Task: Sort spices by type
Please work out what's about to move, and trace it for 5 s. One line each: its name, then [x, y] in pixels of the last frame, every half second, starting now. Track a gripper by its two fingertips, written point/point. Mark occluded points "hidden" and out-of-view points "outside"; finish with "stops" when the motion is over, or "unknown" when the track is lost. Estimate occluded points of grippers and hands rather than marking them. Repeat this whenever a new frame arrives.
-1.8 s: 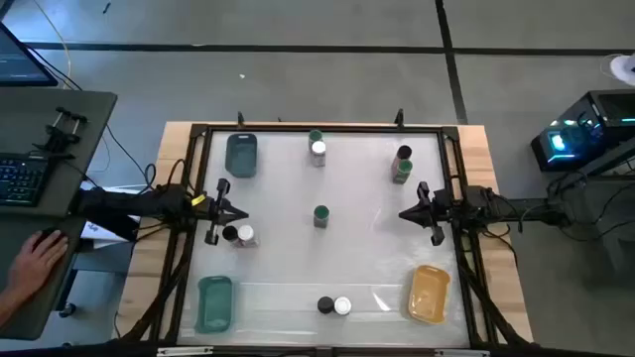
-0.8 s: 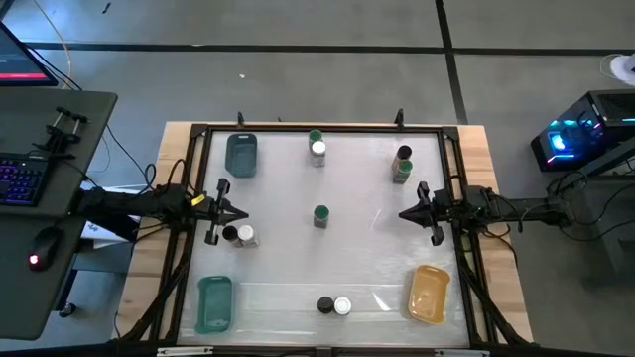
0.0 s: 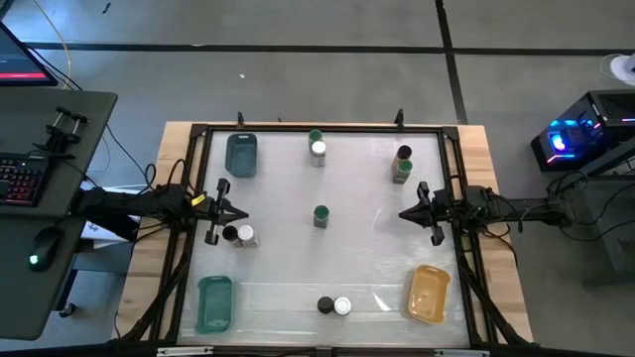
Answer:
green-lidded spice jar: [320, 216] [320, 216] [320, 216] [320, 216] [320, 216] [320, 216] [320, 216] [320, 216] [311, 195] [275, 153] [242, 134]
robot's left gripper: [248, 217]/[248, 217] [246, 215]/[246, 215] [236, 163]/[236, 164] [302, 177]/[303, 190] [318, 193]/[315, 212] [327, 206]/[323, 223] [326, 205]/[321, 221] [326, 209]/[322, 223] [316, 197]/[314, 208] [245, 107]/[253, 115] [238, 125]/[247, 128]
robot's right gripper: [399, 216]/[399, 216] [399, 216]/[399, 215] [399, 216]/[399, 216] [399, 213]/[398, 213] [430, 158]/[430, 158] [407, 149]/[412, 143] [408, 149]/[415, 140] [408, 149]/[415, 141] [408, 150]/[415, 141] [401, 153]/[409, 145] [397, 156]/[405, 147]

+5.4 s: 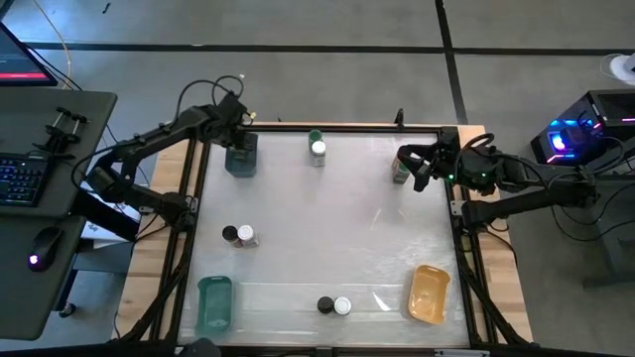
robot's left gripper: [233, 140]/[242, 142] [233, 136]/[242, 138] [231, 137]/[243, 139] [233, 135]/[245, 137] [232, 136]/[244, 138] [232, 134]/[244, 137] [230, 132]/[245, 135] [246, 124]/[261, 128] [289, 97]/[299, 107] [309, 117]/[319, 129] [310, 123]/[321, 133]

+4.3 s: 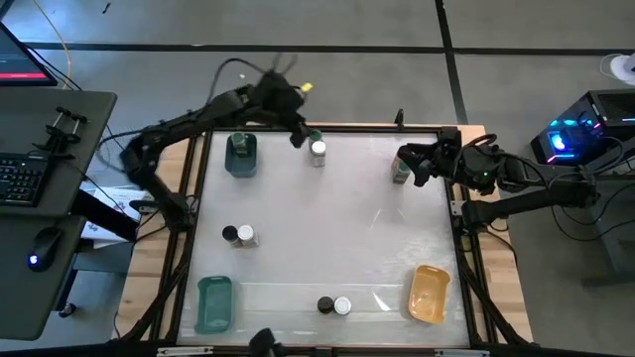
green-lidded spice jar: [315, 141] [315, 141] [315, 141] [315, 141] [315, 141] [315, 141] [315, 141] [315, 140] [309, 138] [282, 145] [244, 155]
robot's left gripper: [305, 121]/[314, 132] [310, 117]/[319, 130] [308, 125]/[322, 132] [313, 127]/[327, 131] [306, 127]/[322, 131] [308, 134]/[324, 137] [308, 136]/[323, 138] [311, 136]/[320, 138] [308, 114]/[317, 117] [281, 113]/[290, 119] [236, 146]/[246, 150]

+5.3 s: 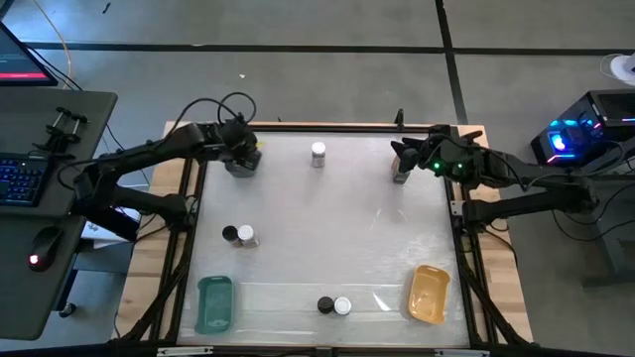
robot's left gripper: [236, 149]/[246, 153] [235, 147]/[245, 150] [234, 142]/[243, 145] [236, 138]/[246, 143] [235, 139]/[246, 144] [233, 136]/[247, 142] [238, 139]/[247, 143] [243, 159]/[243, 159] [242, 162]/[242, 162] [248, 159]/[248, 159] [246, 156]/[246, 156]

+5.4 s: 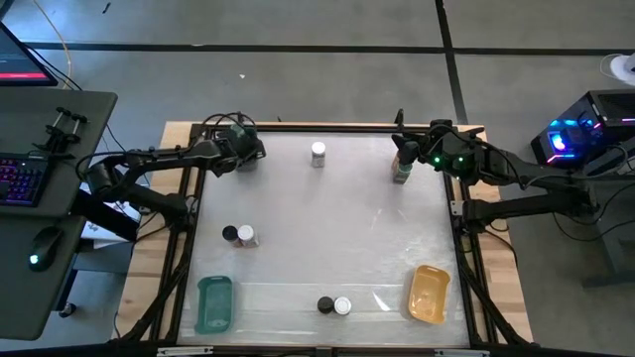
green-lidded spice jar: [402, 172] [402, 172] [402, 172] [402, 172] [402, 172] [402, 172] [402, 172] [402, 172] [400, 174] [397, 177] [388, 178]
robot's left gripper: [242, 151]/[242, 151] [245, 151]/[245, 151] [252, 144]/[252, 144] [303, 129]/[303, 129] [310, 130]/[316, 136] [304, 139]/[312, 148] [306, 141]/[314, 149] [306, 140]/[314, 149] [306, 140]/[314, 149] [307, 142]/[314, 152] [294, 133]/[300, 144]
robot's right gripper: [392, 135]/[402, 133] [392, 135]/[402, 133] [392, 135]/[402, 133] [392, 138]/[403, 136] [399, 164]/[411, 163] [402, 166]/[416, 165] [398, 162]/[412, 161] [397, 164]/[411, 163] [396, 168]/[410, 168] [394, 174]/[407, 173] [384, 176]/[395, 174]

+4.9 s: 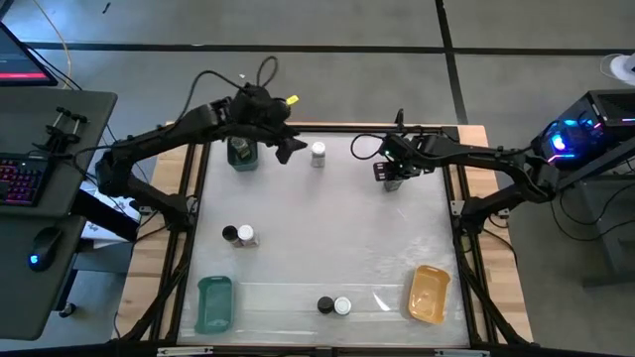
green-lidded spice jar: [395, 179] [361, 174] [327, 169] [310, 179] [316, 188] stops
robot's left gripper: [299, 134]/[305, 145] [273, 134]/[278, 147] [278, 151]/[282, 163] [281, 152]/[285, 162] [271, 159]/[275, 169] stops
robot's right gripper: [386, 175]/[397, 173] [360, 174]/[370, 172] [327, 160]/[330, 158] [312, 174]/[317, 168] [310, 189]/[315, 180] [307, 191]/[312, 180] [305, 190]/[310, 180] [303, 190]/[308, 180] [303, 190]/[309, 179] [299, 187]/[306, 174] [313, 157]/[321, 144]

